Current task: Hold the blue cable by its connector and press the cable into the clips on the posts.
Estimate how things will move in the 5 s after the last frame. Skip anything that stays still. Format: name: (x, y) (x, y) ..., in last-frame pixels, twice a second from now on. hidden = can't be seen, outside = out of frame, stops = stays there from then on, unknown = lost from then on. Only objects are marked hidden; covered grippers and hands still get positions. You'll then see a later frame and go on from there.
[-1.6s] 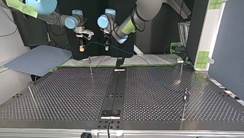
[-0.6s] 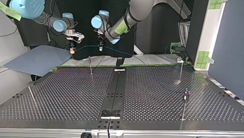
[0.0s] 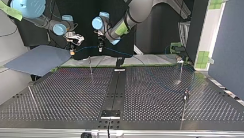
robot's left gripper: (101, 51) (100, 54) (101, 55) (100, 56) (100, 58) (99, 58) (100, 59) (106, 61) (104, 61) stops
robot's right gripper: (74, 52) (72, 54) (72, 54) (72, 55) (69, 55) (70, 56) (70, 56) (71, 56) (70, 56) (69, 56) (69, 57)

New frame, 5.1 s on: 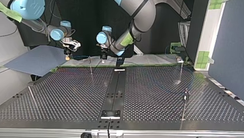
blue cable: (141, 68) (141, 68) (139, 69) (138, 70) (137, 70) (136, 72) (135, 75) (134, 75) (134, 76) (134, 76) (136, 73)
robot's left gripper: (104, 62) (104, 63) (102, 64) (101, 64) (101, 65) (102, 63) (109, 70) (108, 70) (109, 72) (107, 70) (104, 67)
robot's right gripper: (69, 57) (70, 56) (70, 58) (69, 60) (67, 62) (67, 63) (66, 65) (64, 66) (61, 67) stops

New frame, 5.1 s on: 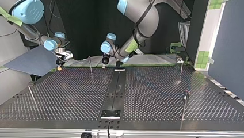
blue cable: (136, 72) (140, 69) stops
robot's left gripper: (104, 66) (98, 62) (95, 58) (92, 57) (93, 57) (93, 57) (94, 57) (96, 56) (97, 57) (99, 57) (101, 59)

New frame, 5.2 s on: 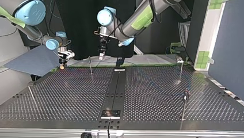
blue cable: (140, 69) (141, 68) (141, 68) (141, 68) (140, 69) (140, 69) (137, 70) (132, 73) (130, 74) stops
robot's left gripper: (102, 58) (105, 54) (111, 52) (118, 47) (125, 38) (132, 30) (140, 22) stops
robot's right gripper: (64, 66) (65, 66) (66, 66) (67, 66) (67, 67) (64, 70) (60, 70) (52, 75) (50, 77) stops

